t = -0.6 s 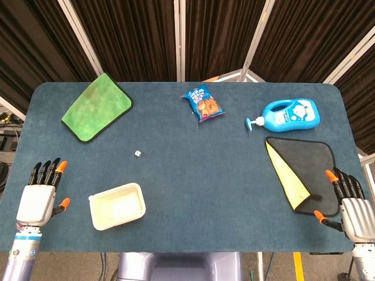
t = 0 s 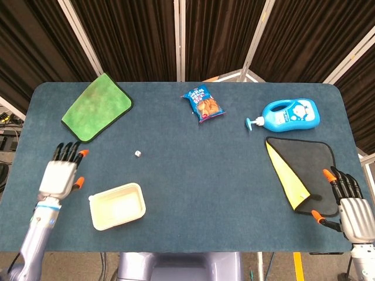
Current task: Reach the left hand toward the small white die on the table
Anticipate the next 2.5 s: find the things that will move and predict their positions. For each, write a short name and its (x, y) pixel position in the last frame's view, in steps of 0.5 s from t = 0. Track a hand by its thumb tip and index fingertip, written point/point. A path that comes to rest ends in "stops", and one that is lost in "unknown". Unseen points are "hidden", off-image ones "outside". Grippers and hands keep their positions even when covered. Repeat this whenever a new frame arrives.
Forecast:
left robot hand: (82, 179)/(87, 152) (112, 157)/(120, 137) (137, 156)/(142, 143) (139, 155)/(142, 147) stops
right robot hand: (313, 211)/(325, 170) (316, 208)/(329, 167) (321, 207)/(336, 167) (322, 207)/(337, 166) (323, 207)/(340, 166) (324, 208)/(341, 167)

